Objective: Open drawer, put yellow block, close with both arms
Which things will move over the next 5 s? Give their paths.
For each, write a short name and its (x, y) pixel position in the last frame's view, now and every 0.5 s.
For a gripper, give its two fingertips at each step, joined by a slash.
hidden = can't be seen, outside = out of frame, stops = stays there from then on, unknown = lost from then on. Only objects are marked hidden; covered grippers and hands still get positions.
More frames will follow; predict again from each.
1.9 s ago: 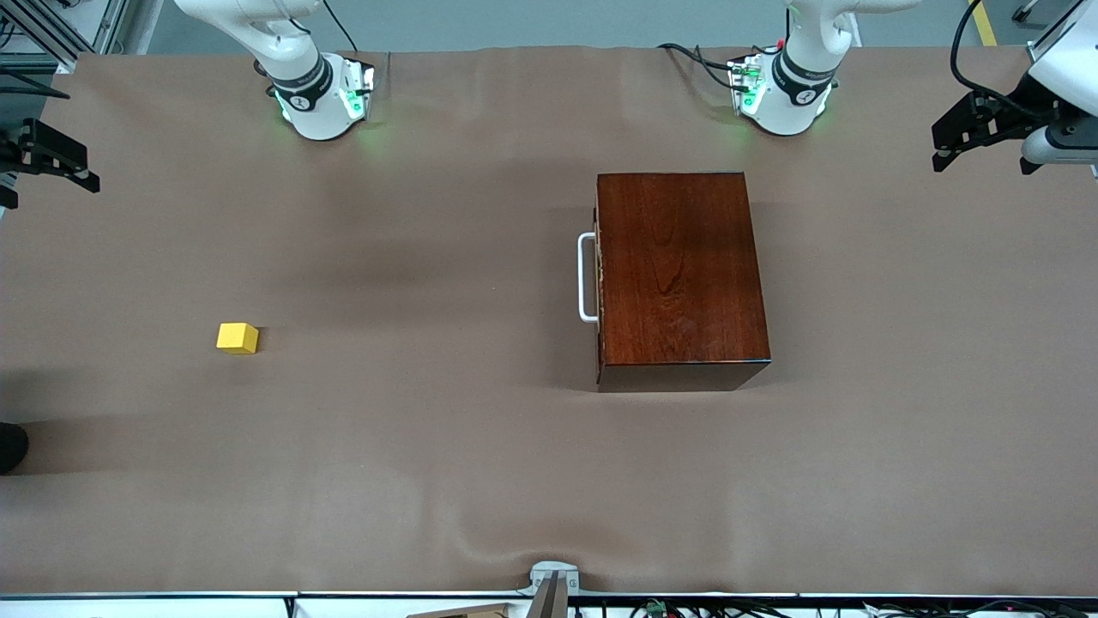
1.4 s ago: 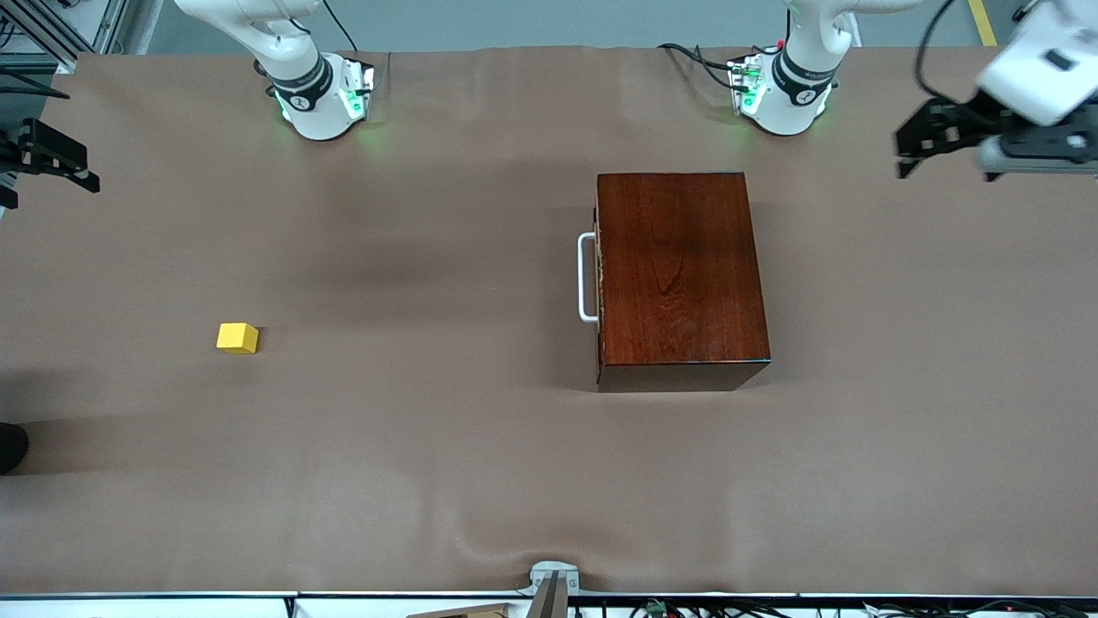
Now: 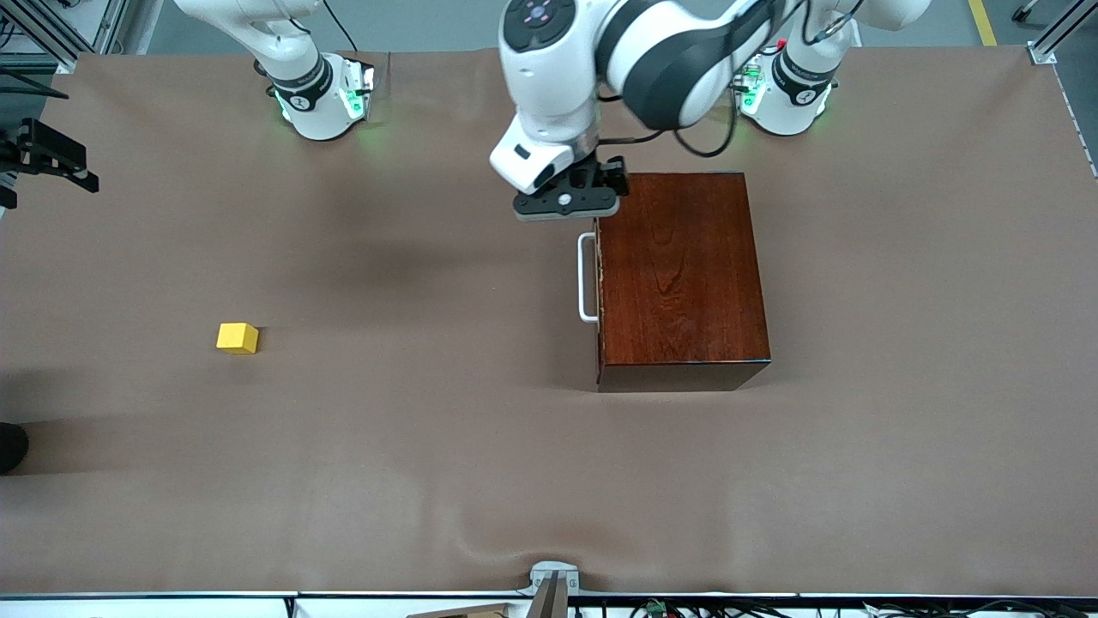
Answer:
wooden drawer with white handle: (661, 278) (661, 278) (661, 278) (661, 278) (661, 278) (659, 278) (648, 278) (637, 278) (625, 278) (612, 278) (611, 278)
robot's left gripper: (548, 209)/(606, 205) (531, 241)/(581, 231) (530, 254)/(576, 247) (537, 263)/(581, 254) (538, 267)/(582, 257) (537, 275)/(581, 265) (533, 283)/(578, 273) (519, 283)/(564, 273) (497, 278)/(544, 271) (482, 276)/(529, 269) (467, 276)/(516, 268)
robot's right gripper: (18, 201)/(95, 186) (18, 201)/(94, 186) (16, 201)/(93, 187) (19, 207)/(95, 193) (20, 221)/(93, 209) (12, 233)/(86, 222) (19, 239)/(92, 227) (14, 239)/(89, 227) (25, 248)/(97, 237) (46, 268)/(113, 258) (77, 299)/(138, 290)

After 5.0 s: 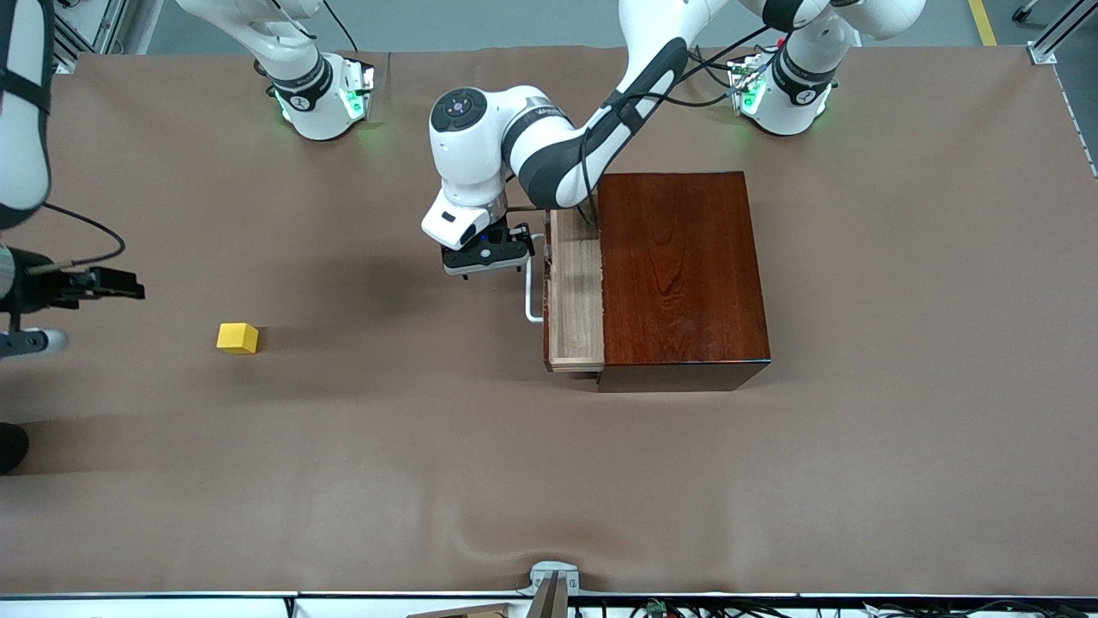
yellow block: (238, 338) (238, 338) (238, 338) (238, 338) (238, 338) (239, 339) (238, 342) (218, 348) (181, 353) (228, 336) (304, 311)
robot's left gripper: (466, 275)/(515, 268) (464, 267)/(519, 257) (477, 280)/(527, 269) (485, 286)/(532, 274) (483, 283)/(530, 271) (466, 277)/(514, 268) (459, 275)/(507, 266) (467, 245)/(525, 232) (610, 243)/(675, 219) (789, 245)/(860, 225) (875, 242)/(951, 231)
robot's right gripper: (78, 301)/(139, 292) (115, 322)/(171, 314) (151, 331)/(202, 327) (178, 332)/(226, 329) (195, 341)/(241, 338) (209, 339)/(251, 336) (220, 339)/(245, 337) (199, 353)/(225, 350) (155, 358)/(185, 354) (206, 333)/(234, 339) (279, 303)/(305, 318)

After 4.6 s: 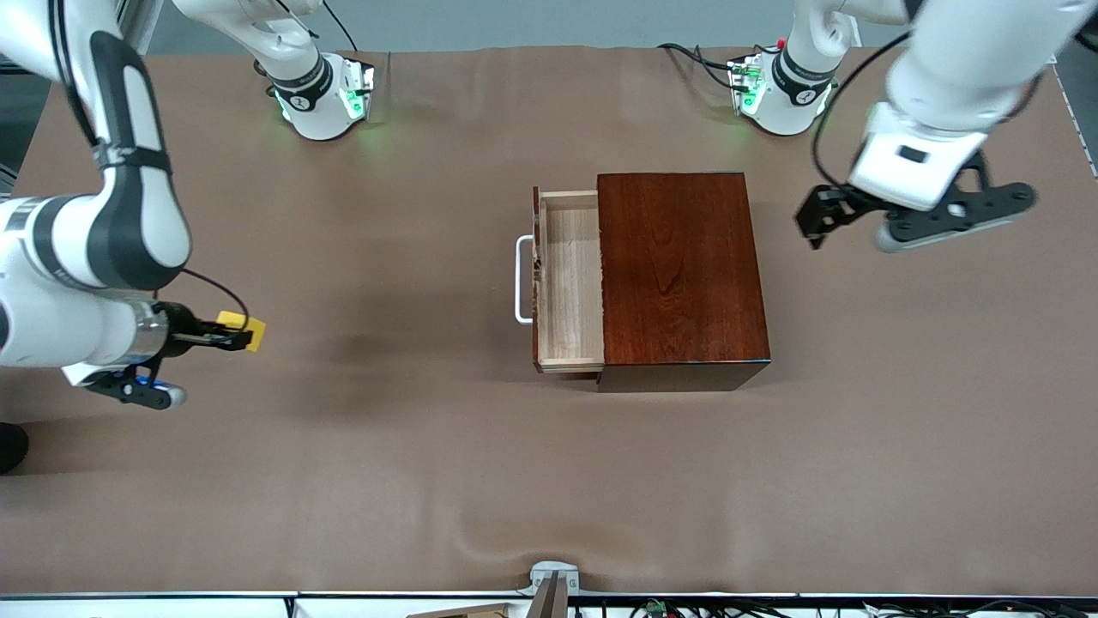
yellow block: (242, 331) (320, 305) (420, 266) (482, 260) (543, 254) (557, 256) (561, 260) (563, 264) stops
robot's left gripper: (813, 244)/(885, 225) (887, 238)/(965, 230) (944, 215)/(1024, 217) (952, 211)/(1033, 213) (960, 210)/(1041, 211) (960, 210)/(1042, 211) (960, 210)/(1041, 211) (953, 204)/(1034, 205) (949, 201)/(1030, 202) (938, 198)/(1019, 202) (831, 176)/(911, 183)
robot's right gripper: (219, 328)/(247, 336) (299, 296)/(324, 314) (406, 254)/(425, 279) (487, 245)/(499, 274) (534, 242)/(543, 271) (554, 245)/(562, 272) (553, 249)/(561, 276) (558, 256)/(564, 282) (558, 256)/(564, 282) (537, 247)/(545, 298) (460, 255)/(473, 311)

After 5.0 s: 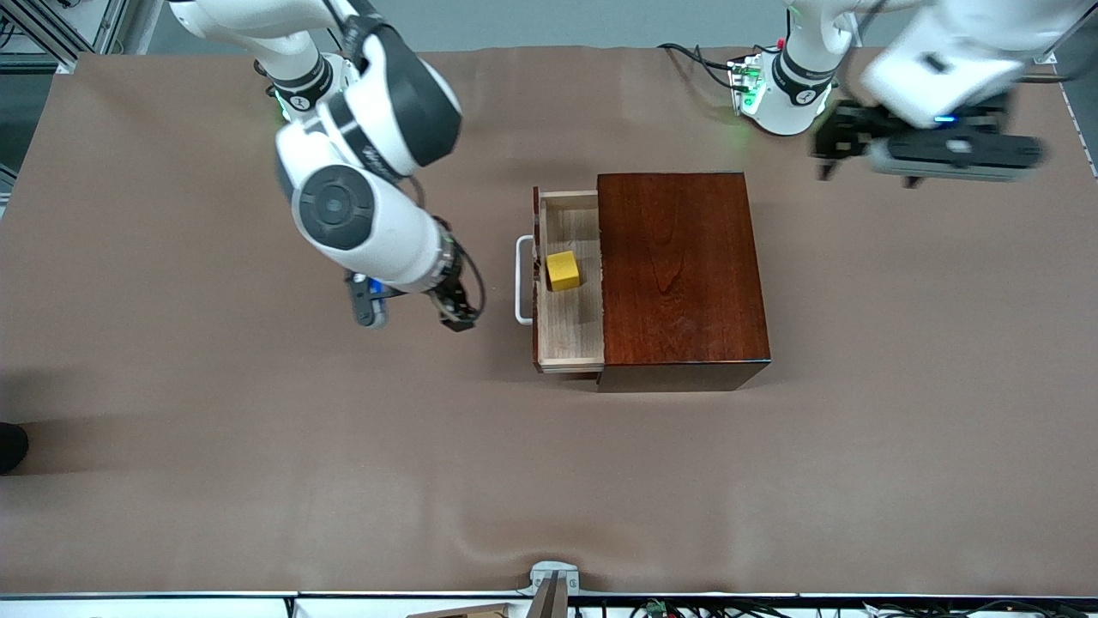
wooden drawer with white handle: (600, 278) (600, 278) (600, 278) (600, 278) (600, 278) (604, 278) (623, 278) (648, 278) (659, 278) stops
robot's left gripper: (820, 175)/(899, 182) (623, 201)/(691, 202) (497, 239)/(553, 226) (458, 267)/(504, 247) (464, 288)/(502, 260) (473, 296)/(509, 267) (497, 300)/(529, 267) (527, 304)/(556, 267) (544, 304)/(571, 266) (520, 296)/(552, 258) (575, 265)/(620, 224)
robot's right gripper: (453, 255)/(468, 310) (309, 257)/(336, 313) (207, 254)/(249, 300) (114, 245)/(174, 272) (33, 219)/(106, 223) (16, 206)/(91, 210) (26, 216)/(99, 219) outside/(73, 196) stops

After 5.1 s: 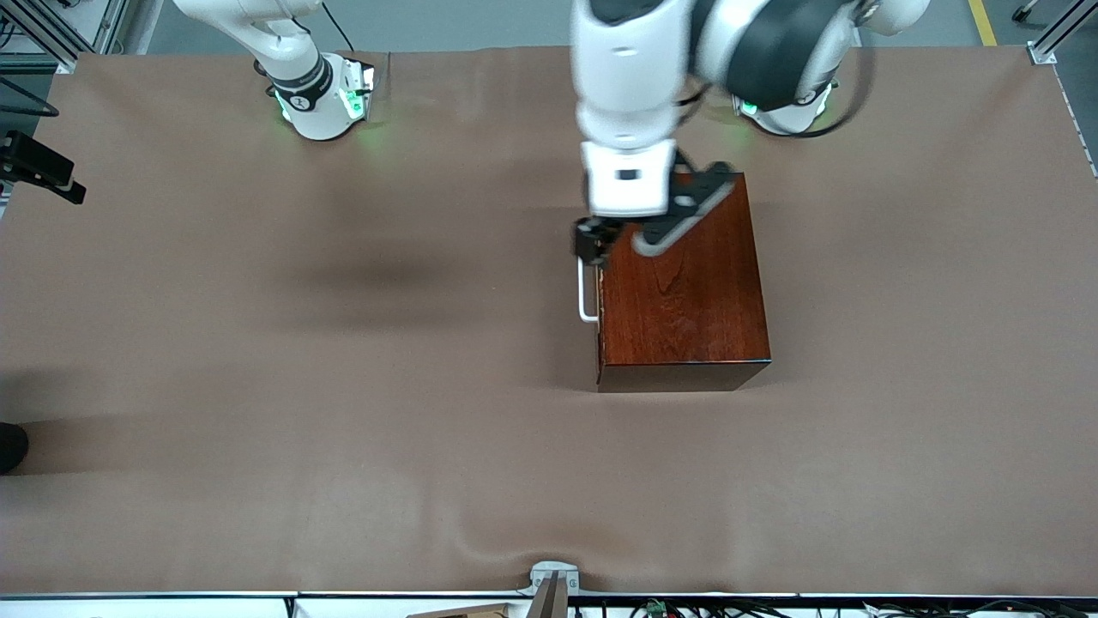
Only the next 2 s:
robot's left gripper: (602, 265)/(649, 224) (773, 243)/(837, 210) (904, 218)/(981, 202) (952, 184)/(1033, 178) (929, 171)/(1008, 169)

